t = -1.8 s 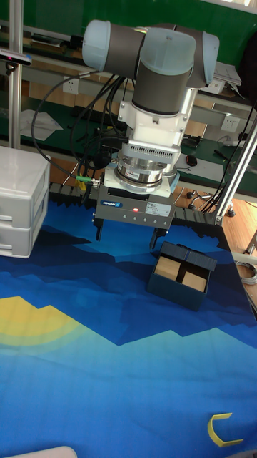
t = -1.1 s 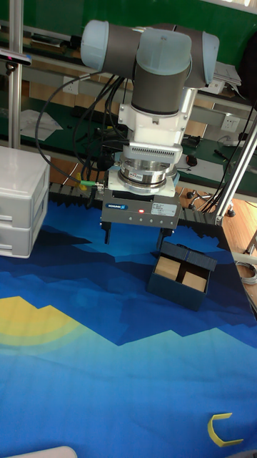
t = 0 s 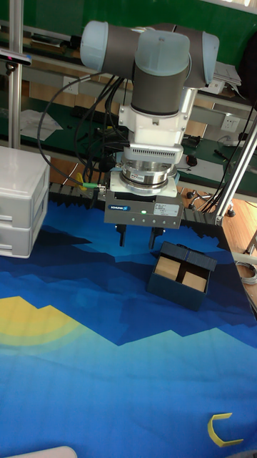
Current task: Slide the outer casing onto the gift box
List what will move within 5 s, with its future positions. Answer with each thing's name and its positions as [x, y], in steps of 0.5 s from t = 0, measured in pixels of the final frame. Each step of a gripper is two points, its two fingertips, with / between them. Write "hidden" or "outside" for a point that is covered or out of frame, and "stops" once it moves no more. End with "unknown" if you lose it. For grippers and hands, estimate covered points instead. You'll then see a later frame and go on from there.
robot gripper: [122, 246]/[151, 248] [131, 246]/[142, 248] [134, 247]/[139, 248] [133, 247]/[138, 248] [132, 244]/[137, 245] [139, 242]/[143, 242] [150, 241]/[155, 240] [162, 239]/[165, 238] [170, 234]/[173, 233] [175, 231]/[178, 230] [177, 231]/[180, 230]

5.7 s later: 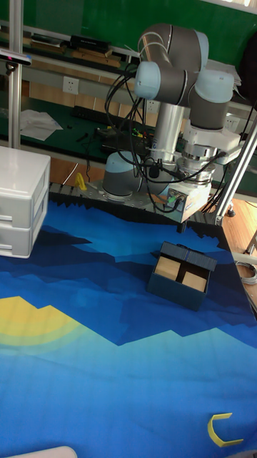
robot gripper: [180, 232]/[182, 231] [182, 230]/[184, 229] [184, 228]/[187, 226] [186, 226]/[188, 225] [185, 226]/[187, 224] [184, 226]/[186, 224] [184, 229]/[186, 227] [187, 231]/[188, 230] [192, 233]/[193, 231] [196, 234]/[197, 233] [196, 238]/[197, 237]

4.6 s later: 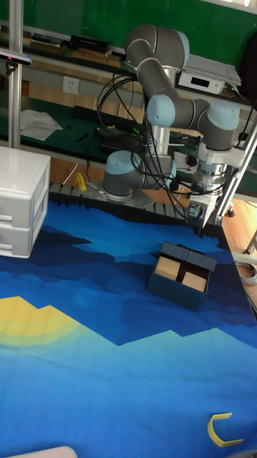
robot gripper: [197, 235]/[198, 233] [196, 239]/[197, 238] [198, 241]/[199, 239] [201, 242]/[202, 240] [202, 244]/[204, 242] [204, 246]/[205, 244] [198, 247]/[199, 245] [191, 248]/[192, 245] [190, 246]/[192, 244] [190, 245]/[191, 243] [191, 248]/[192, 246]

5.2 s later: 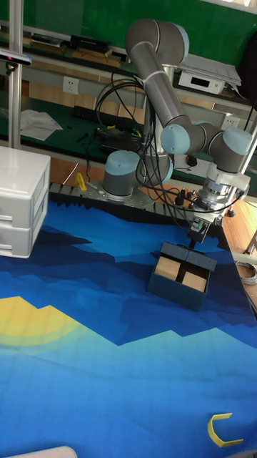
dark blue gift box with wooden blocks: [179, 282] [179, 282] [179, 282] [179, 282] [178, 283] [178, 284] [177, 285] [177, 285] [177, 285] [177, 286] [176, 288]
robot gripper: [191, 249]/[192, 247] [191, 252]/[192, 250] [193, 251]/[195, 249] [196, 251]/[197, 249] [196, 253]/[198, 251] [197, 254]/[199, 252] [198, 255]/[199, 253] [198, 255]/[199, 253] [197, 255]/[198, 253] [197, 257]/[199, 255] [198, 259]/[199, 257]

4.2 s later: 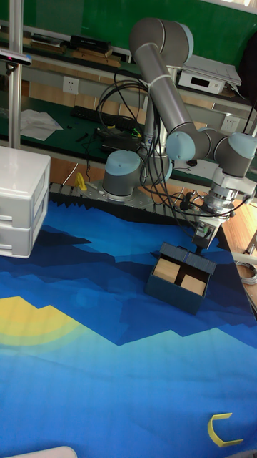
dark blue lid with ribbon bow: [186, 264] [185, 266] [184, 267] [183, 269] [182, 272] [181, 274] [179, 277] stops
dark blue gift box with wooden blocks: [177, 285] [176, 287] [175, 289] [173, 293] stops
robot gripper: [197, 256]/[198, 254] [198, 258]/[199, 256] [198, 260]/[199, 258] [199, 259]/[200, 257] [198, 259]/[199, 257] [196, 259]/[198, 257] [194, 261]/[196, 259] [192, 257]/[193, 255] [190, 255]/[192, 253] [193, 253]/[194, 251] [192, 257]/[194, 256]

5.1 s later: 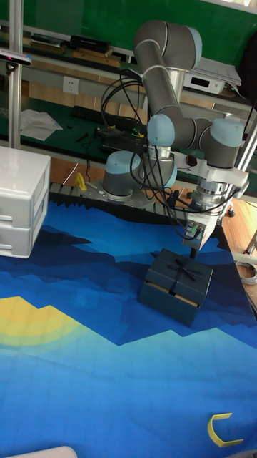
dark blue lid with ribbon bow: [179, 277] [178, 279] [177, 281] [177, 282] [176, 284] [175, 285] stops
dark blue gift box with wooden blocks: [173, 293] [173, 294] [173, 295] [172, 296] [172, 297] [171, 297] stops
robot gripper: [192, 258]/[194, 256] [190, 260]/[191, 258] [187, 261]/[189, 259] [186, 262]/[187, 260] [185, 262]/[187, 260] [186, 263]/[188, 261] [192, 264]/[194, 262] [197, 266]/[199, 264] [196, 267]/[198, 265] [195, 267]/[197, 265] [194, 268]/[196, 266]

